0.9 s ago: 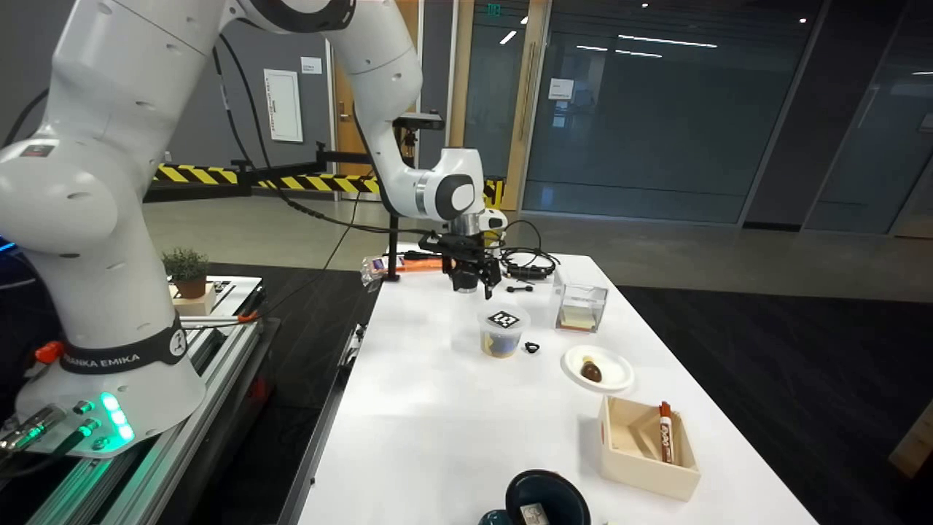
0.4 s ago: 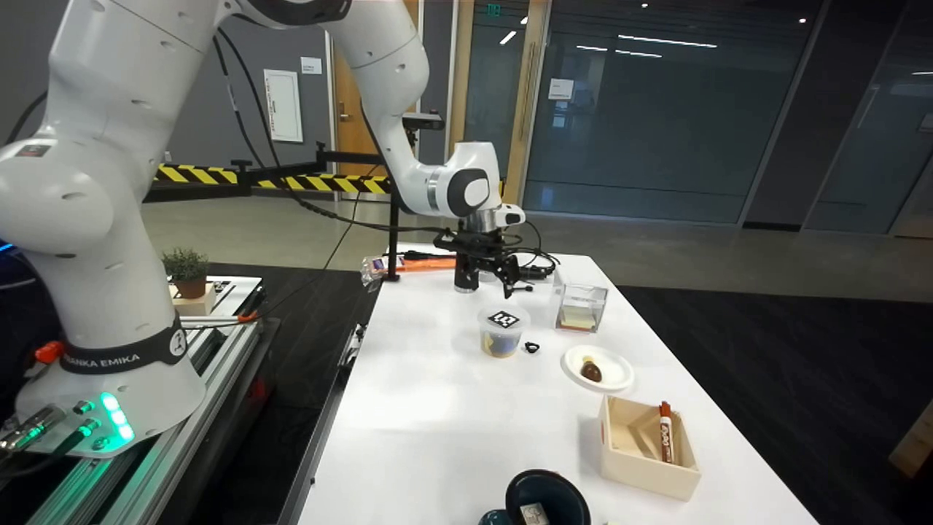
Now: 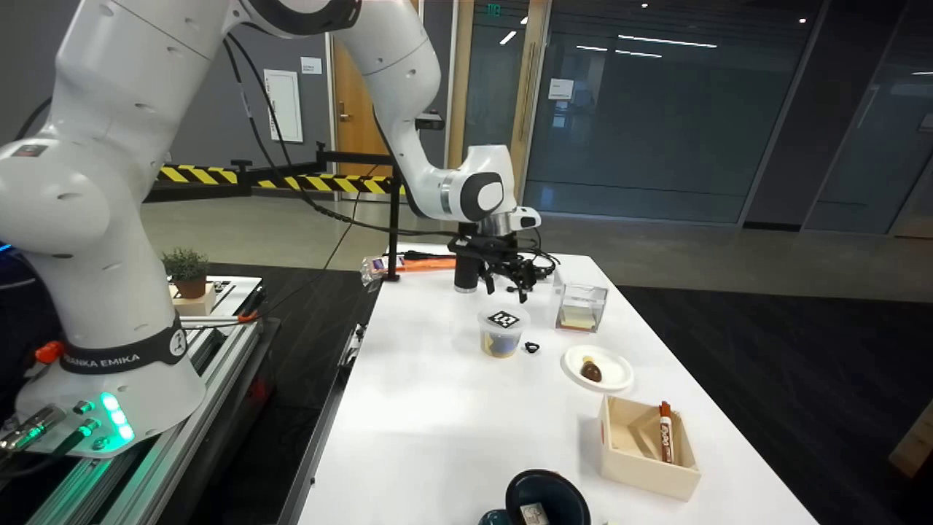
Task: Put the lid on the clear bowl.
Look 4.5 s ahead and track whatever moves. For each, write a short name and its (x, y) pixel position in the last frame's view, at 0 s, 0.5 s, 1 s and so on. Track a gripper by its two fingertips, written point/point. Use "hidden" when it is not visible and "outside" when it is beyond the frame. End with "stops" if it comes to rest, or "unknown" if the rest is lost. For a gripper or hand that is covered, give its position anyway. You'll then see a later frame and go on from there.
gripper: (524, 301)/(494, 294) (521, 314)/(507, 310) (516, 311)/(516, 311) (505, 323)/(505, 323) (506, 322)/(506, 322) (508, 294)/(508, 294) (507, 280)/(507, 280) (546, 277)/(546, 277) (584, 250)/(584, 250) (595, 219)/(595, 219)

